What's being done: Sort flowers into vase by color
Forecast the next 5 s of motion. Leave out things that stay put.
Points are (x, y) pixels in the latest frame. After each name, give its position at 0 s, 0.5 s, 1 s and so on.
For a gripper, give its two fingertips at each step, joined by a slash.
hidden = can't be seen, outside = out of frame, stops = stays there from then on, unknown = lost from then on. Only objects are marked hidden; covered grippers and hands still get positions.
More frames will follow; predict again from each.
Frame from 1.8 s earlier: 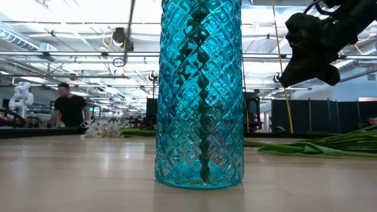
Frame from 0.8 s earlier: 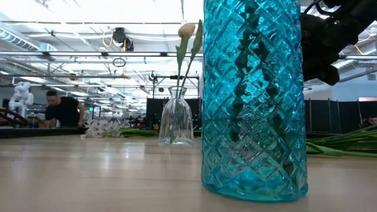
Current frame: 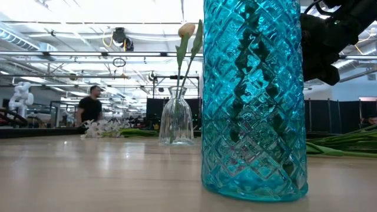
blue textured glass vase: (254, 97) (257, 97) (268, 99) (276, 100) (273, 99) (269, 99) (254, 98) (208, 91) (174, 87) (166, 92) (181, 102)
robot's right gripper: (282, 84)/(284, 87) (290, 86)/(292, 90) (303, 79)/(304, 84) (343, 63)/(343, 63) (368, 96)/(367, 96) (358, 57)/(358, 57) (337, 72)/(337, 72) (244, 100)/(244, 100) (216, 105)/(216, 105) stops

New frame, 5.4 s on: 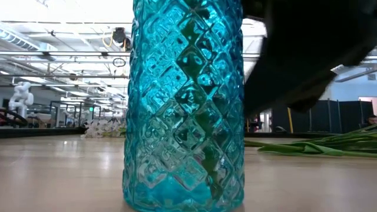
pink tulip: (287, 147) (287, 147) (287, 147) (287, 147) (287, 147) (287, 147) (287, 147) (297, 148) stops
white blossom sprig: (356, 140) (356, 140) (356, 140) (356, 140) (356, 140) (356, 140) (356, 140) (316, 117) (289, 112) (282, 118) (278, 126)
robot's left gripper: outside outside (107, 14)/(105, 3) (118, 43)/(121, 36) (114, 48)/(117, 42) (107, 52)/(109, 47) (107, 52)/(108, 46) (108, 51)/(109, 46) (114, 44)/(116, 38) (116, 43)/(118, 37) (117, 43)/(118, 37)
robot's right gripper: (231, 114)/(231, 114) (334, 82)/(334, 82) (355, 89)/(355, 89) (315, 88)/(315, 88) (335, 112)/(333, 113) (336, 133)/(329, 135) (358, 162)/(340, 158) (313, 125)/(311, 124) (287, 123)/(282, 122) (283, 108)/(271, 103) (276, 100)/(287, 103)

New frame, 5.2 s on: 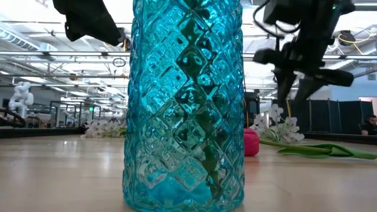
white blossom sprig: (277, 130) (276, 131) (265, 130) (264, 131) (261, 131) (255, 128) (262, 117) (244, 21) (200, 9) hidden hidden
robot's left gripper: (117, 43)/(118, 37) (117, 45)/(118, 39) (111, 53)/(111, 49) (102, 72)/(103, 71) (96, 84)/(96, 84) (96, 73)/(96, 69) (108, 60)/(108, 57) (119, 58)/(120, 55) (120, 63)/(123, 60) (118, 74)/(120, 72) (118, 77)/(119, 75)
robot's right gripper: (280, 107)/(292, 110) (279, 140)/(292, 141) (271, 142)/(284, 145) (263, 136)/(276, 140) (263, 148)/(276, 151) (290, 154)/(291, 154) (285, 130)/(285, 130) (240, 45)/(240, 45) (210, 16)/(210, 16) (177, 15)/(177, 15) (173, 39)/(173, 39)

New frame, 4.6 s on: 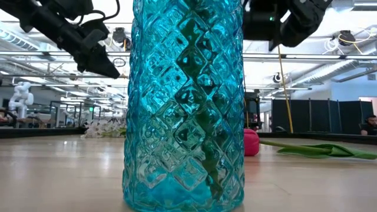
white blossom sprig: (123, 130) (123, 130) (123, 130) (123, 130) (123, 130) (123, 130) (123, 130) (121, 130) (107, 130) stops
robot's left gripper: (117, 76)/(119, 74) (118, 77)/(119, 75) (118, 77)/(119, 75) (118, 77)/(119, 75) (120, 75)/(121, 73) (131, 88)/(132, 88) (152, 112)/(153, 112) (153, 134)/(154, 134) (122, 133)/(122, 133) (126, 112)/(126, 112) (97, 123)/(97, 123)
robot's right gripper: (173, 23)/(173, 23) (174, 49)/(174, 49) (174, 54)/(176, 58) (183, 47)/(186, 56) (217, 52)/(219, 59) (250, 77)/(251, 82) (257, 83)/(259, 87) (257, 83)/(259, 87) (255, 82)/(257, 86) (253, 83)/(254, 85) (254, 83)/(254, 85)

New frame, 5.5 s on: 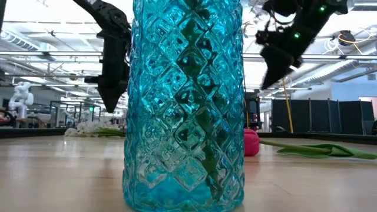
white blossom sprig: (106, 130) (106, 130) (106, 130) (106, 130) (106, 130) (106, 130) (101, 130) (103, 130) (103, 130) (128, 129) (142, 100)
robot's left gripper: (108, 112)/(109, 112) (112, 110)/(113, 110) (114, 110)/(115, 110) (127, 108)/(129, 108) (127, 108)/(134, 107) (128, 123)/(136, 121) (124, 138)/(133, 137) (124, 130)/(133, 129) (118, 136)/(128, 136) (119, 138)/(121, 138) (109, 130)/(109, 130)
robot's right gripper: (261, 89)/(264, 88) (284, 119)/(284, 119) (257, 90)/(257, 90) (253, 91)/(253, 91) (252, 90)/(252, 90) (252, 90)/(252, 90) (252, 90)/(252, 90) (252, 91)/(252, 91) (252, 91)/(252, 91) (252, 91)/(252, 91) (256, 96)/(256, 96)

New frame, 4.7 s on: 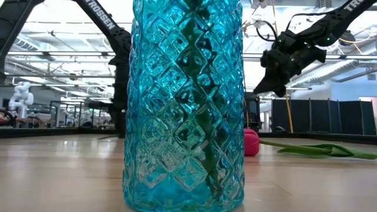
white blossom sprig: (144, 128) (140, 81) (135, 33) hidden hidden hidden hidden hidden hidden hidden hidden
robot's left gripper: (118, 138)/(119, 138) (111, 123)/(111, 123) (134, 72)/(134, 72) (149, 15)/(149, 15) (175, 14)/(175, 14) (186, 31)/(186, 30) (188, 49)/(189, 47) (187, 64)/(188, 57) (175, 69)/(175, 61) (144, 69)/(142, 64) (122, 83)/(119, 76)
robot's right gripper: (253, 92)/(253, 92) (263, 101)/(263, 101) (263, 103)/(263, 103) (251, 94)/(251, 94) (251, 94)/(251, 94) (254, 97)/(254, 97) (254, 97)/(254, 97) (254, 96)/(254, 96) (276, 90)/(276, 90) (322, 83)/(322, 83) (331, 67)/(331, 67)

